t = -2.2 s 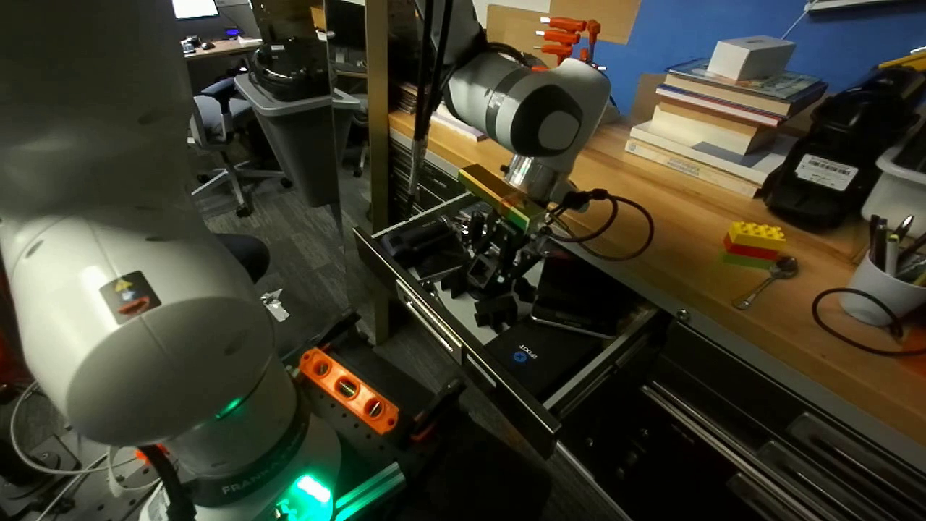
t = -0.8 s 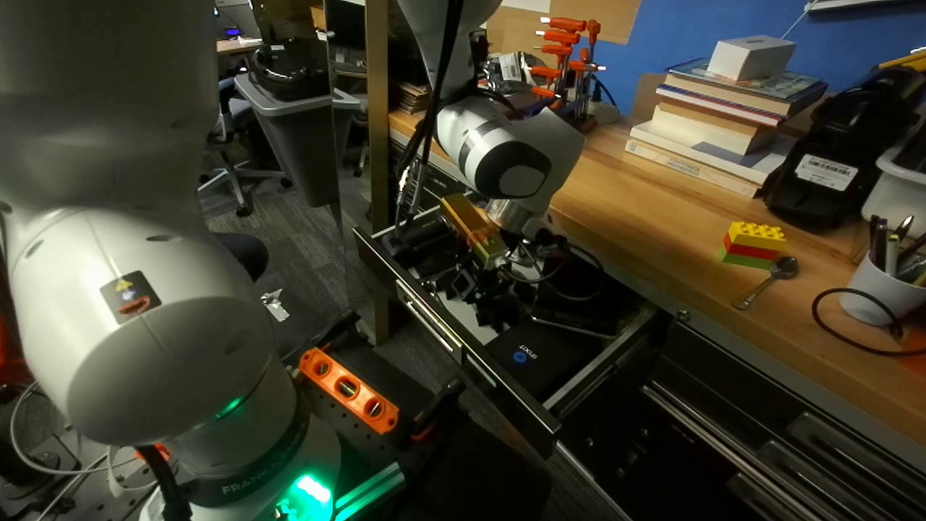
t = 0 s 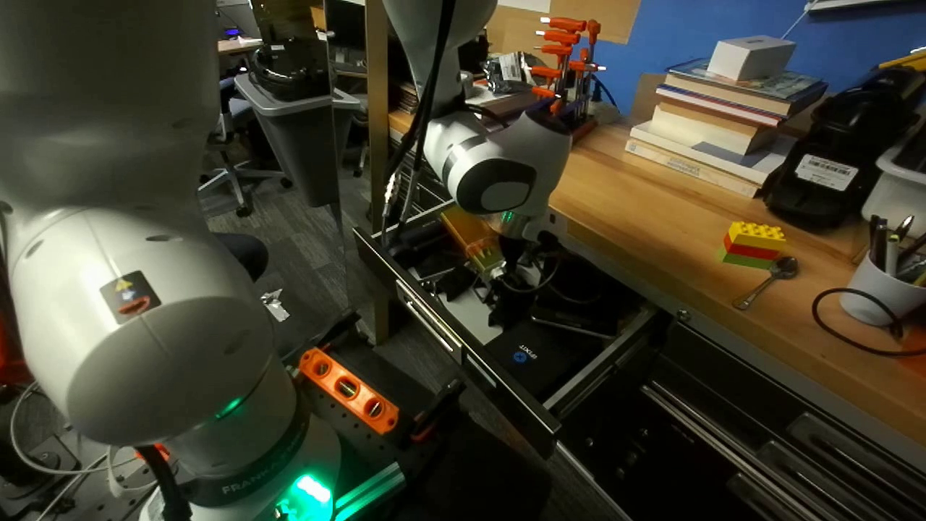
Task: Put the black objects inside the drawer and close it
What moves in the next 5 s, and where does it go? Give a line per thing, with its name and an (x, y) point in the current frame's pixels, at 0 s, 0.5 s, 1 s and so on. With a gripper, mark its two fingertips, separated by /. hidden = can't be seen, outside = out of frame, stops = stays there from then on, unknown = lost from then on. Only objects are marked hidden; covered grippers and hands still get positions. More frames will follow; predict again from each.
black metal drawer: (502, 302) (502, 302) (502, 302) (502, 302) (502, 302) (502, 302) (502, 302) (502, 302) (502, 302) (511, 297) (531, 285)
gripper: (490, 302)/(478, 286) (500, 305)/(481, 278) (503, 297)/(484, 265) (486, 304)/(483, 272) (481, 321)/(494, 290) (460, 327)/(485, 302) (449, 323)/(479, 301) (443, 328)/(475, 308) (442, 338)/(474, 317) (461, 343)/(492, 318) (489, 335)/(516, 302)

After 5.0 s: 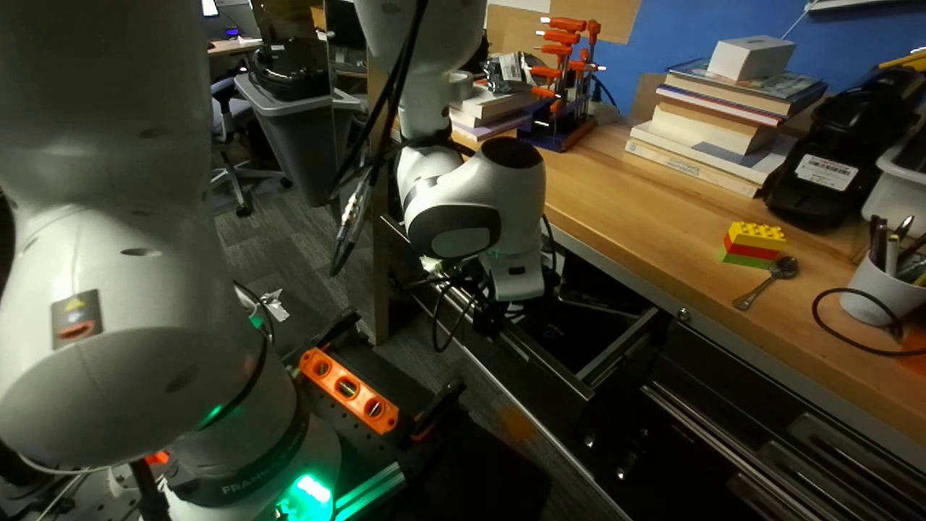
black metal drawer: (531, 285) (552, 272) (557, 268) (557, 268) (552, 271) (548, 274) (548, 274) (548, 274) (550, 272) (566, 262) (590, 247)
gripper: (489, 335)/(516, 302) (514, 316)/(533, 279) (522, 318)/(536, 278) (531, 311)/(541, 270) (542, 371)/(559, 327) (487, 402)/(513, 360) (470, 406)/(487, 363) (476, 398)/(484, 355) (484, 376)/(486, 335) (502, 360)/(499, 322) (532, 319)/(523, 286)

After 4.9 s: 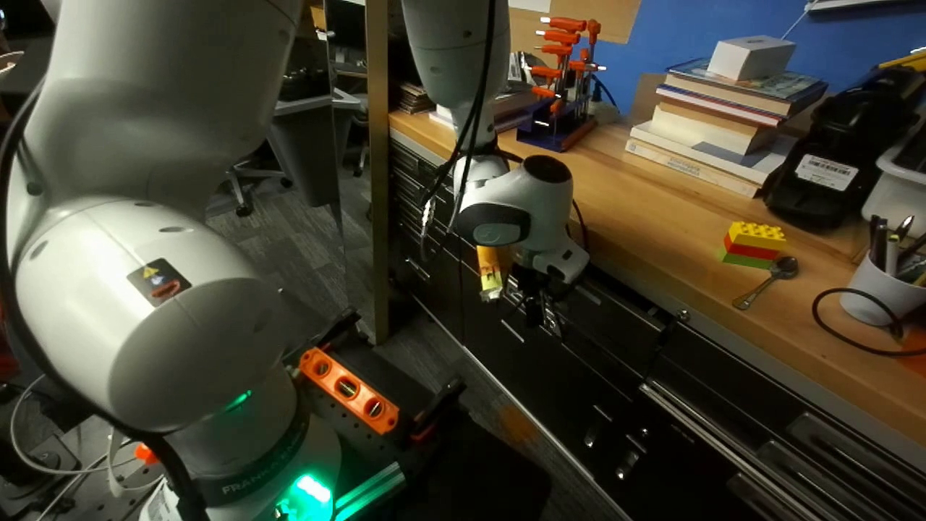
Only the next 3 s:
gripper: (528, 325)/(520, 292) (537, 306)/(527, 274) (563, 329)/(552, 297) (582, 347)/(561, 314) (591, 309)/(551, 279) (596, 260)/(535, 230) (600, 259)/(526, 220)

